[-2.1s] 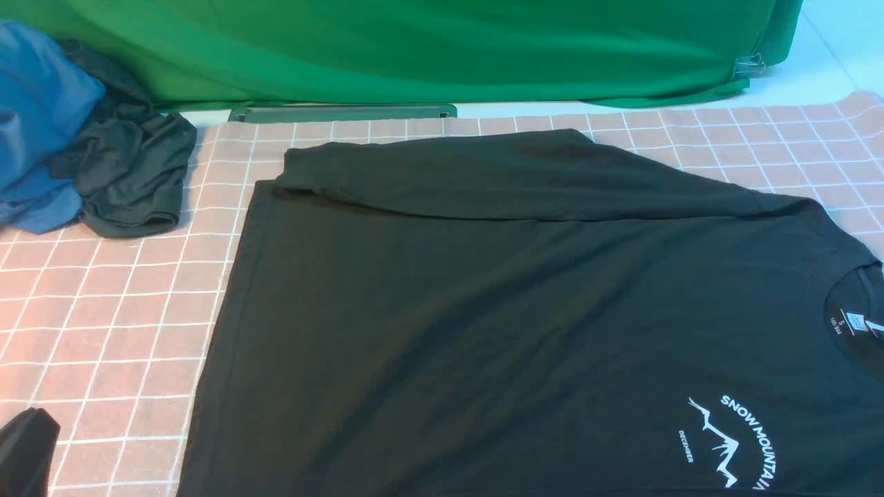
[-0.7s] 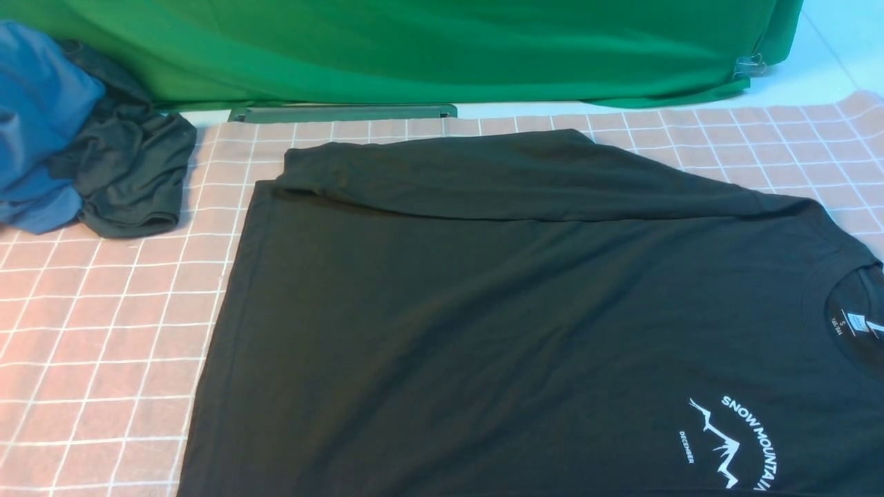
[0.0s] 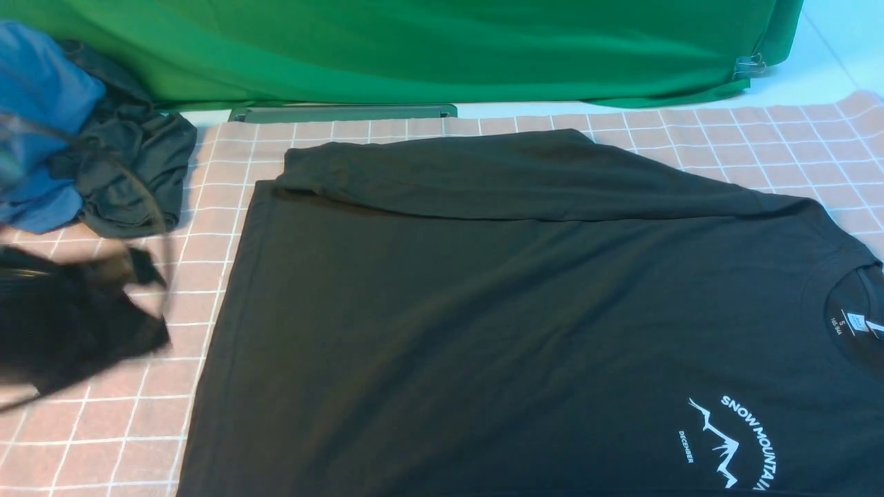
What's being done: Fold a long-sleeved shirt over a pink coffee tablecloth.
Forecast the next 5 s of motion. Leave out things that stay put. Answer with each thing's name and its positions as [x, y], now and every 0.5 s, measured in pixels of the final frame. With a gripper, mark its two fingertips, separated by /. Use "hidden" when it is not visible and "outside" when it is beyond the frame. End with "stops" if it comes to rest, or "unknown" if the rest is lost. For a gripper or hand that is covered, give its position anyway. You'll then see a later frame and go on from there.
robot's left gripper: [142, 323]/[144, 322] outside outside outside [238, 468]/[242, 468] [238, 306]/[243, 307] [238, 231]/[242, 231] [256, 240]/[260, 240] [230, 202]/[265, 198] [272, 146]/[298, 137] [265, 172]/[304, 161]
robot's right gripper: outside [850, 298]/[855, 296] [807, 301]/[811, 299] [807, 301]/[811, 299] [806, 301]/[812, 299] [805, 298]/[812, 295] [804, 296]/[813, 292] [802, 295]/[814, 290] [801, 297]/[816, 291] [801, 304]/[817, 297] [800, 304]/[817, 297]

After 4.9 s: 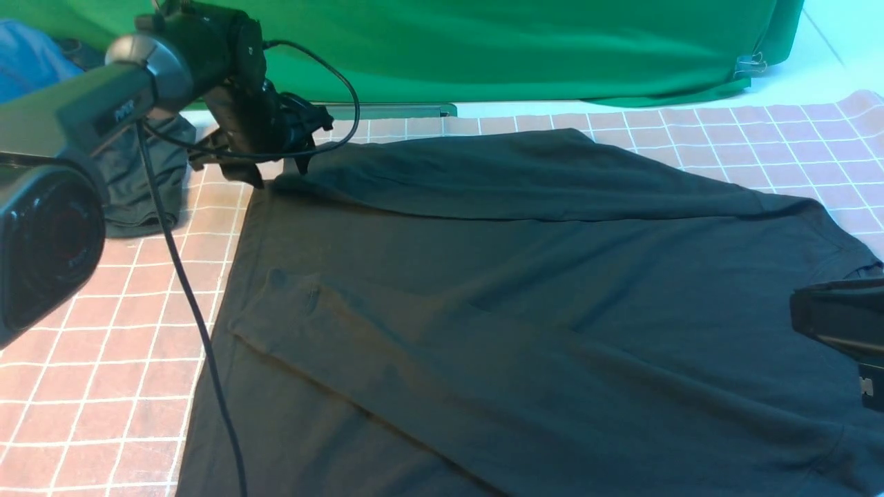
robot's left gripper: [264, 177]/[301, 166] [279, 189]/[310, 179] [286, 163]/[288, 162] [267, 114]/[270, 113] [264, 202]/[268, 201] [227, 316]/[231, 315] [212, 335]/[216, 334] [206, 317]/[256, 308] [359, 342]/[360, 342] [352, 371]/[354, 371] [352, 371]/[354, 371]
robot's right gripper: [800, 304]/[817, 297] [800, 304]/[817, 297] [800, 304]/[817, 297] [815, 269]/[831, 264] [847, 255]/[864, 252] [846, 255]/[865, 251] [852, 253]/[872, 248] outside [811, 225]/[834, 230] [713, 224]/[722, 224] [714, 218]/[723, 218]

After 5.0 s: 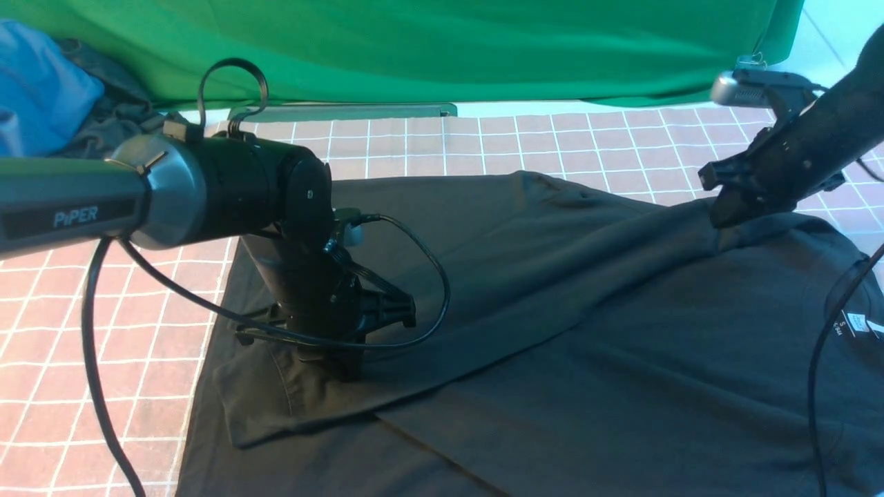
robot's left gripper: [352, 371]/[354, 371] [354, 370]/[355, 370] [355, 369]/[356, 369] [355, 369]/[357, 369] [356, 368]/[357, 368] [356, 367]/[358, 367] [356, 367]/[358, 367] [357, 365]/[359, 365] [358, 363]/[359, 363] [358, 364]/[359, 364] [354, 347]/[355, 347]
robot's right gripper: [714, 218]/[723, 218] [608, 304]/[638, 297] [559, 306]/[592, 299] [582, 301]/[585, 300] [571, 319]/[597, 301] [574, 304]/[577, 302] [603, 315]/[605, 313] [575, 316]/[610, 294] [596, 302]/[599, 299] [622, 306]/[626, 304] [630, 321]/[655, 301]

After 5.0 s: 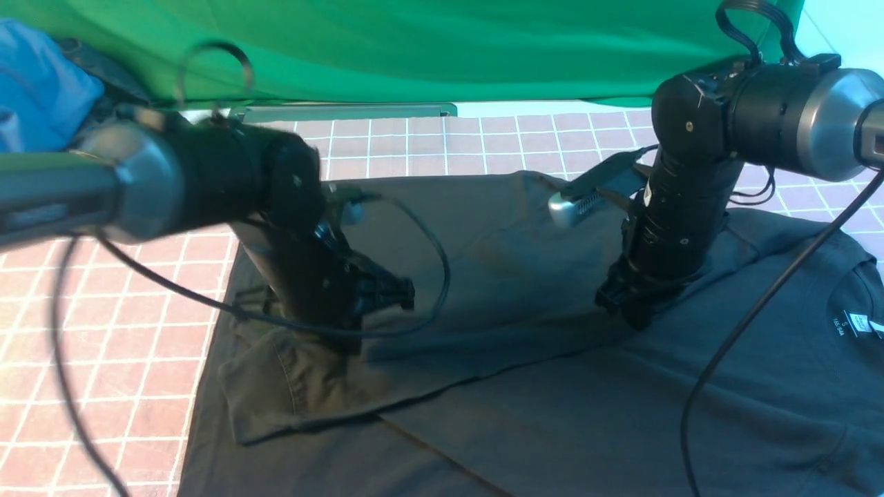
robot's left gripper: [354, 347]/[355, 347] outside outside outside outside outside outside outside outside outside outside
robot's right gripper: [630, 321]/[655, 301] [746, 205]/[750, 203] [747, 184]/[751, 182] [733, 188]/[737, 186] [772, 158]/[776, 156] [800, 213]/[804, 210] [798, 215]/[802, 212] [788, 192]/[792, 189] [786, 186]/[790, 184] [818, 214]/[823, 211] [804, 455]/[850, 434]

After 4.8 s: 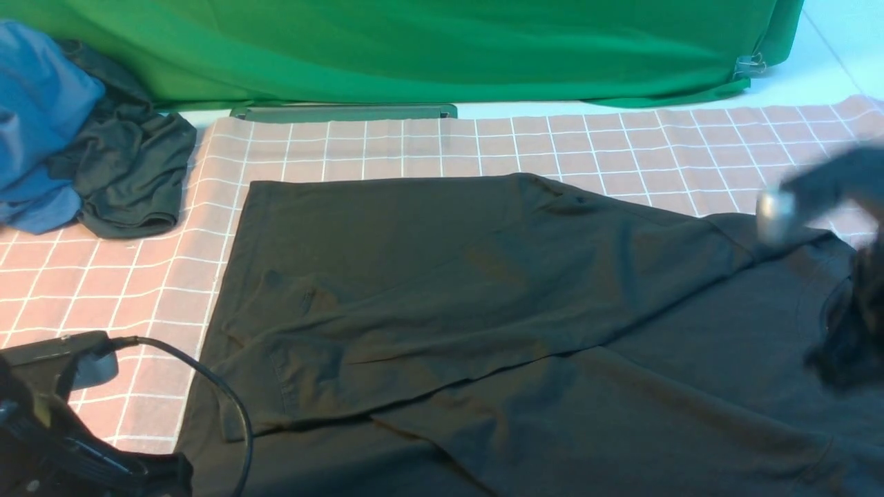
dark long-sleeved shirt: [532, 351] [532, 351] [533, 351] [537, 355] [539, 356] [539, 356] [539, 353] [538, 344] [536, 323] stops
robot's left gripper: outside outside outside outside outside outside outside [160, 385]/[164, 383] [249, 250]/[252, 249] [238, 259]/[242, 258] [233, 258]/[236, 257]
robot's right gripper: [828, 372]/[840, 365] [794, 459]/[854, 447] [820, 462]/[831, 459] [830, 452]/[858, 442] outside outside outside [850, 381]/[855, 380] [810, 296]/[814, 295] [727, 387]/[755, 353] [735, 334]/[738, 331]

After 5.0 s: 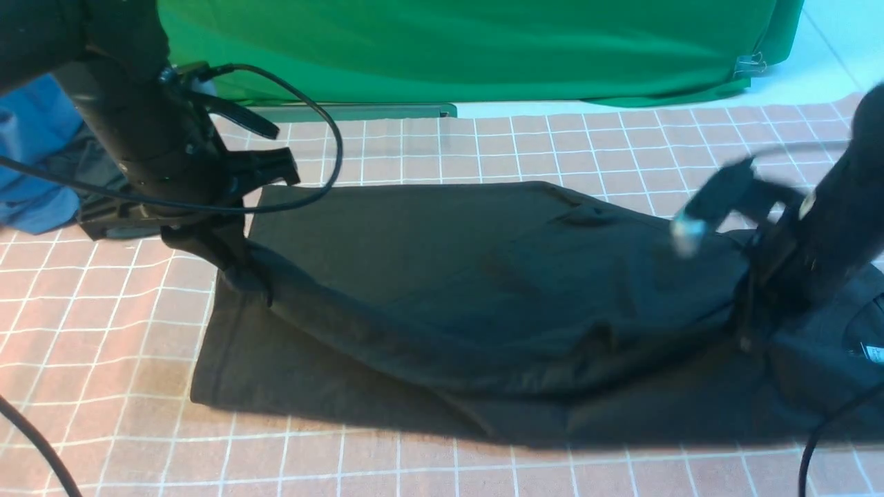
dark long-sleeved shirt: [536, 316] [535, 301] [534, 287] [533, 272] stops
robot's left gripper: [233, 258]/[236, 257] [226, 215]/[229, 213] [244, 170]/[246, 168] [251, 187]/[258, 181] [339, 206]/[342, 205] [416, 232]/[417, 232] [412, 239]/[414, 239] [333, 221]/[334, 221] [240, 306]/[241, 305] [270, 291]/[272, 290] [313, 299]/[314, 299]
robot's right gripper: [735, 334]/[738, 331] [736, 223]/[739, 221] [698, 191]/[701, 188] [669, 187]/[692, 173] [583, 214]/[585, 212] [535, 232]/[537, 231] [538, 149]/[541, 148] [624, 156]/[627, 155] [749, 183]/[753, 182] [864, 228]/outside [840, 255]/outside

